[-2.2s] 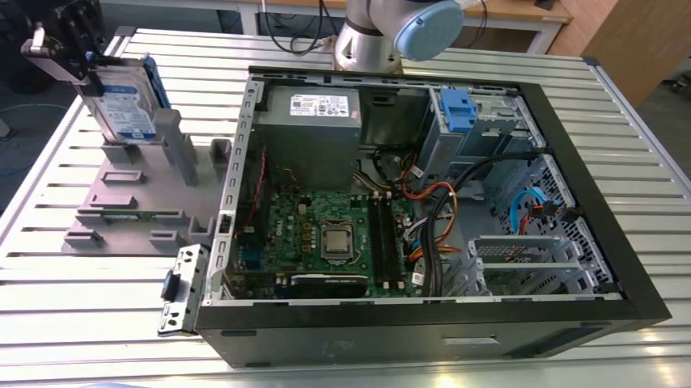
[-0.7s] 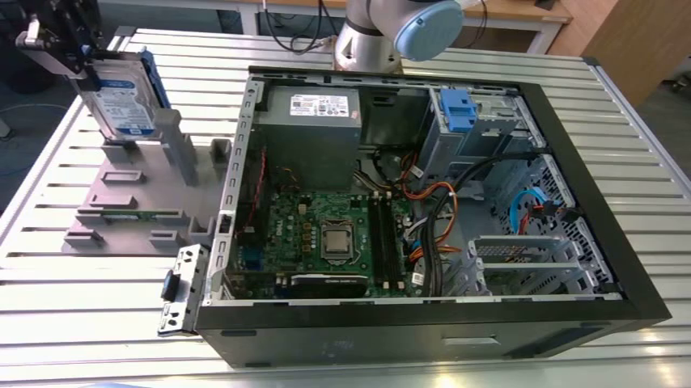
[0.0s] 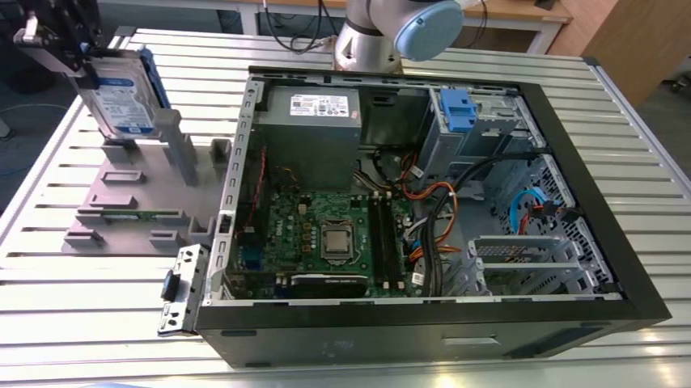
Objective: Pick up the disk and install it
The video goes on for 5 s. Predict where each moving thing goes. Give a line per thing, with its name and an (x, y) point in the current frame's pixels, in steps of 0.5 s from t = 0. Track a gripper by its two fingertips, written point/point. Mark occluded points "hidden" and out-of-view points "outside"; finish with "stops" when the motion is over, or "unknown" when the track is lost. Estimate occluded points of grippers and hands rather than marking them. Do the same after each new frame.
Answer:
hard disk in blue caddy: (122, 94) (121, 92) (121, 91) (120, 89) (119, 89) (119, 88) (118, 86) stops
gripper: (102, 78)/(94, 91) (101, 76)/(93, 89) (100, 75)/(92, 88) (99, 74)/(91, 86) (99, 73)/(91, 85) (98, 72)/(90, 84) (97, 71)/(89, 83) stops

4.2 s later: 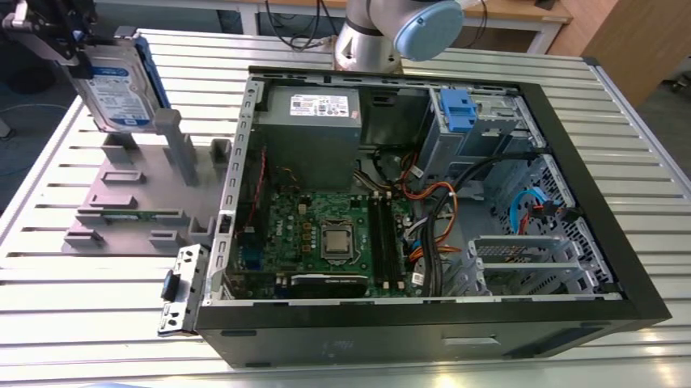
hard disk in blue caddy: (117, 83) (116, 82) (115, 81) (114, 79) (114, 78) (113, 77) (112, 75) (111, 74) stops
gripper: (96, 68)/(88, 81) (95, 67)/(87, 79) (95, 65)/(86, 78) (94, 64)/(86, 76) (93, 62)/(85, 75) (92, 60)/(84, 73) (91, 59)/(83, 71) (90, 57)/(82, 70) (89, 55)/(81, 68) stops

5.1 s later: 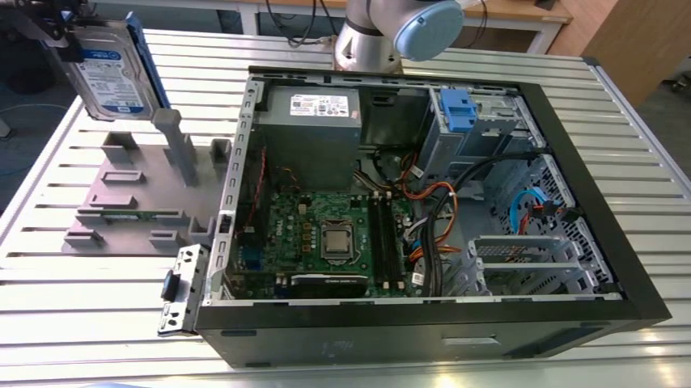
hard disk in blue caddy: (109, 69) (108, 67) (108, 66) (107, 64) (106, 63) (105, 61) (105, 59) (104, 57) stops
gripper: (87, 52)/(78, 64) (86, 50)/(77, 62) (85, 48)/(76, 61) (84, 46)/(75, 59) (83, 44)/(74, 57) (82, 42)/(73, 55) (81, 40)/(72, 53) (80, 38)/(70, 50) (78, 36)/(69, 48) (77, 33)/(68, 46) (76, 31)/(66, 44)

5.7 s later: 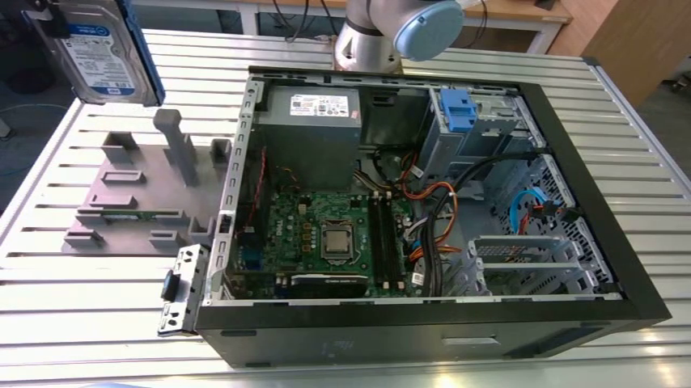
hard disk in blue caddy: (102, 50) (101, 48) (100, 46) (99, 44) (99, 43) (98, 41) (97, 38) (95, 36) (95, 34) stops
gripper: (74, 28)/(64, 40) (73, 25)/(63, 37) (71, 22)/(61, 35) (69, 19)/(59, 32) (68, 17)/(58, 29) (67, 14)/(56, 26) (65, 12)/(55, 24) (64, 9)/(53, 21) (62, 6)/(52, 19) (61, 3)/(50, 16) (59, 0)/(48, 13)

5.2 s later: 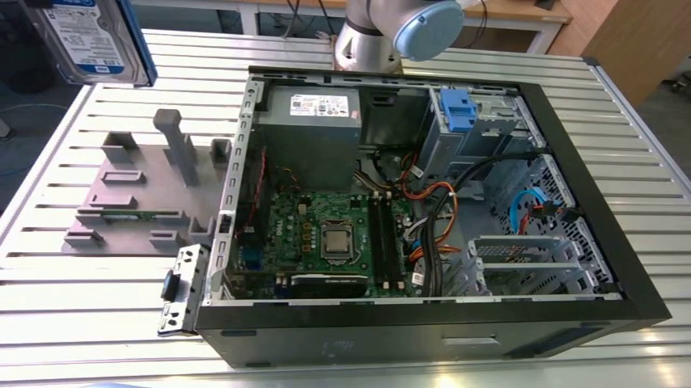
hard disk in blue caddy: (92, 29) (91, 26) (90, 24) (89, 22) (88, 20) (87, 17) (86, 15) (85, 13) (84, 11) stops
gripper: outside/(47, 11) outside/(46, 9) outside/(44, 6) outside/(42, 3) outside outside outside outside outside outside outside

